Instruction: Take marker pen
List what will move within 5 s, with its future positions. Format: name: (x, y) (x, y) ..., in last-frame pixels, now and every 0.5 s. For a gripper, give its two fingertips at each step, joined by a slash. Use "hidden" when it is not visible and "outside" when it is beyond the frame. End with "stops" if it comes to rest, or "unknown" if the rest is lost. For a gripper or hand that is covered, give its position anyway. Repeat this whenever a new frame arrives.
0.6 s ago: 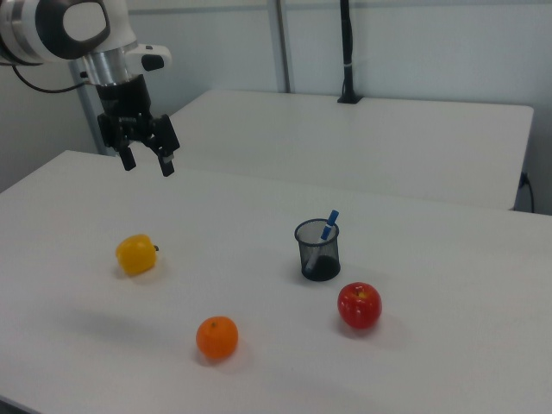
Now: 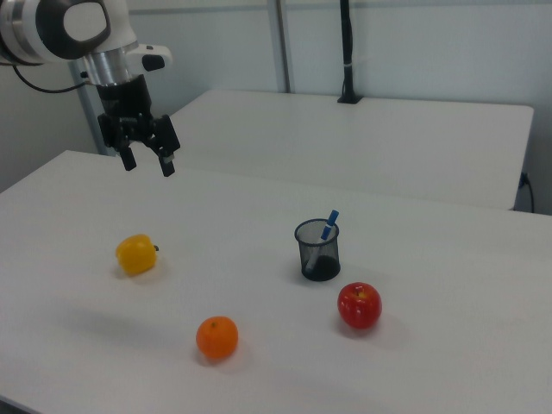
blue and white marker pen: (322, 241) (322, 241) (322, 241) (322, 241) (322, 241) (322, 241) (322, 241) (322, 237) (322, 223) (309, 192) (251, 201)
gripper: (169, 174)/(133, 169) (191, 179)/(155, 174) (255, 180)/(220, 173) (312, 192)/(278, 183) (344, 214)/(311, 204) (349, 225)/(323, 216) (343, 220)/(330, 215) (337, 217)/(331, 214) (334, 200)/(328, 198) (331, 151)/(324, 148) (286, 151)/(280, 149)

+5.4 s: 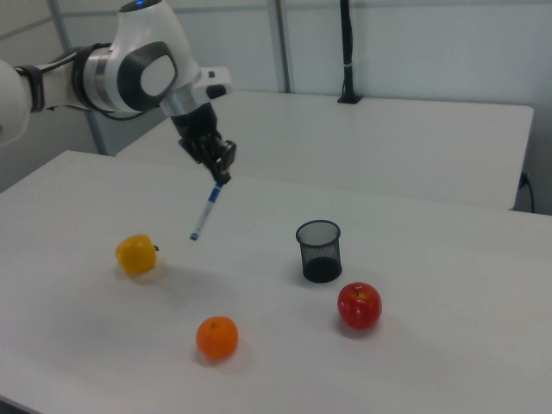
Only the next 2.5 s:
blue and white marker pen: (208, 208) (188, 227) (168, 245) (158, 260) (163, 269) (168, 279)
gripper: (226, 181)/(220, 179) (174, 197)/(168, 196) (170, 222)/(164, 220) (176, 236)/(170, 235) (180, 235)/(166, 232) (187, 220)/(156, 213)

